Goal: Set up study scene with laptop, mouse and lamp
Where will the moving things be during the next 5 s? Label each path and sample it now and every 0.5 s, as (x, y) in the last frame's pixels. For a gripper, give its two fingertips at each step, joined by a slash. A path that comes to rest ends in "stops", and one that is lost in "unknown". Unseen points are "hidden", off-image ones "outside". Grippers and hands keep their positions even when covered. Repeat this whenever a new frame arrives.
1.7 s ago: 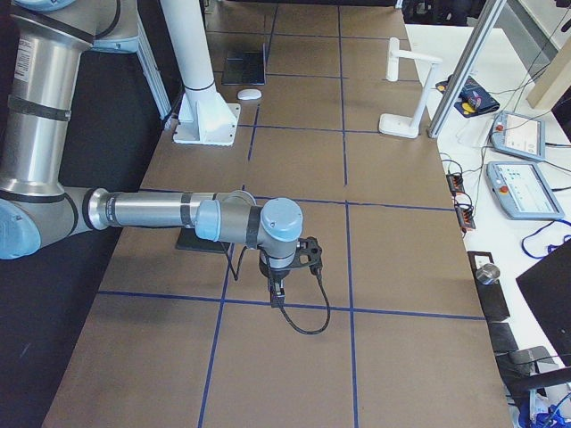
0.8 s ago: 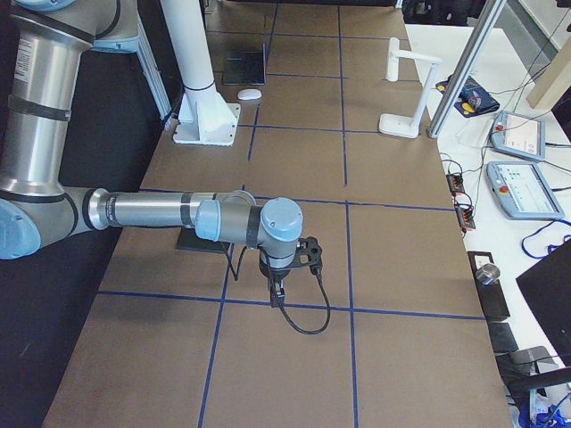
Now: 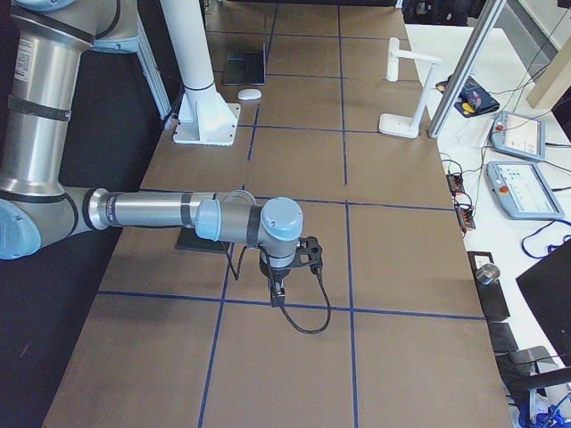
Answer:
grey laptop: (248, 64) (248, 64) (248, 64) (248, 64) (248, 64) (248, 64) (248, 64) (247, 65) (254, 64) (265, 62) (290, 68)
robot's left gripper: outside outside/(313, 3) (313, 8)/(298, 10) (293, 16)/(276, 15) (280, 25)/(262, 23) (275, 32)/(258, 29) (272, 36)/(258, 33) (267, 38)/(264, 37) (271, 36)/(270, 36) (285, 30)/(283, 30) (310, 33)/(309, 33)

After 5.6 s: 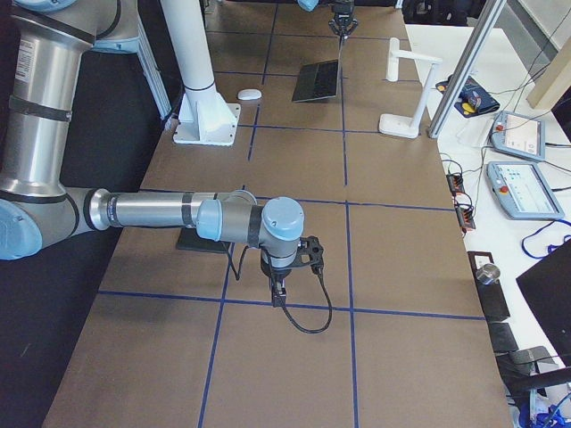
grey laptop: (322, 77) (335, 92) (340, 97) (344, 101) stops
robot's left gripper: (343, 46)/(342, 46) (356, 63)/(355, 63) (361, 74)/(360, 74) (365, 71)/(357, 72) (365, 55)/(353, 57) (347, 33)/(333, 36) (339, 13)/(325, 18) outside/(323, 2) outside/(319, 2) stops
robot's right gripper: (272, 270)/(276, 301) (271, 271)/(276, 301) (271, 271)/(275, 302) (271, 271)/(275, 302) (271, 271)/(275, 302) (271, 270)/(275, 301) (277, 261)/(283, 291) (278, 236)/(280, 264) (260, 216)/(258, 242) (237, 215)/(234, 239) (219, 231)/(215, 254)

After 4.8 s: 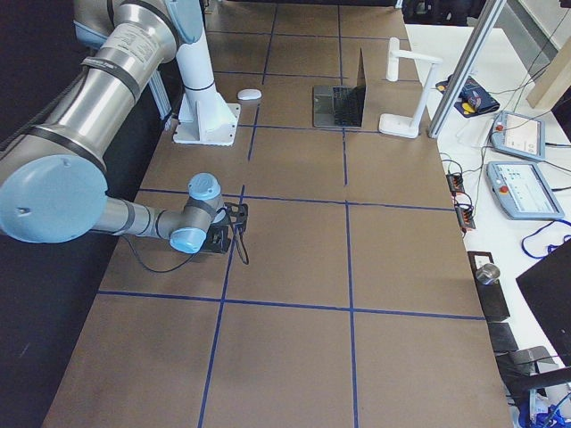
black mouse pad: (203, 238) (203, 238) (204, 238) (204, 237) (206, 235) (210, 229) (229, 205) (258, 191) (284, 174) (311, 157) (335, 140)
robot's right gripper: (225, 227)/(222, 249) (212, 234)/(208, 257) (205, 233)/(202, 256) (202, 236)/(200, 251) (201, 244)/(201, 246) (206, 236)/(206, 236) (224, 210)/(224, 210) (249, 198)/(249, 199) (287, 163)/(287, 164) (319, 139)/(319, 140) (334, 138)/(334, 138)

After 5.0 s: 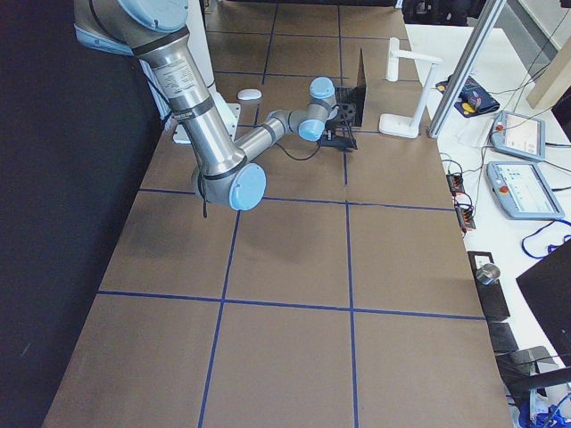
robot's left gripper: outside/(320, 2) outside/(321, 2) outside/(322, 1) (323, 5)/(317, 11) (309, 18)/(304, 24) (291, 37)/(286, 44) (274, 60)/(267, 69) (258, 73)/(254, 82) (248, 81)/(251, 91) (246, 85)/(249, 96) (246, 87)/(249, 98)
robot's right gripper: (334, 138)/(334, 138) (334, 137)/(334, 141) (339, 136)/(339, 153) (341, 149)/(346, 167) (333, 188)/(344, 208) (300, 245)/(313, 270) (280, 263)/(291, 292) stops

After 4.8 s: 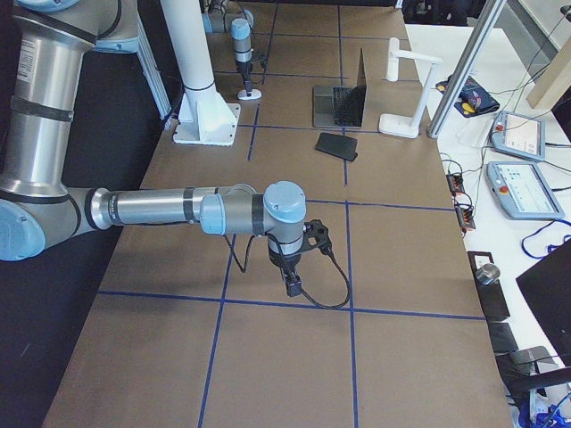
white computer mouse: (249, 95) (249, 95) (250, 94) (253, 94) (271, 98) (288, 103) (306, 112) (321, 130) (336, 146) stops
robot's left gripper: (246, 86)/(249, 97) (246, 89)/(249, 100) (248, 93)/(249, 101) (250, 92)/(251, 99) (258, 89)/(258, 96) (280, 96)/(278, 102) (310, 113)/(309, 120) (333, 135)/(332, 143) (336, 138)/(335, 148) (334, 130)/(333, 142) (315, 102)/(314, 112)
robot's right gripper: (280, 264)/(291, 293) (280, 266)/(290, 295) (279, 267)/(290, 296) (280, 267)/(290, 296) (280, 267)/(290, 296) (279, 269)/(289, 298) (278, 271)/(288, 300) stops

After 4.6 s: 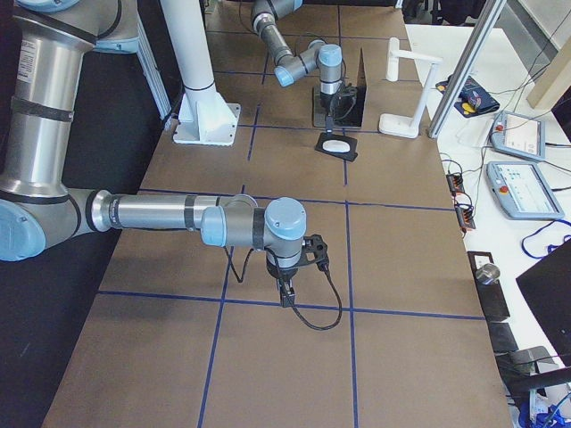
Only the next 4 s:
robot's left gripper: (330, 125)/(329, 137) (310, 92)/(308, 102) (307, 57)/(302, 67) (317, 20)/(310, 28) outside/(307, 2) outside stops

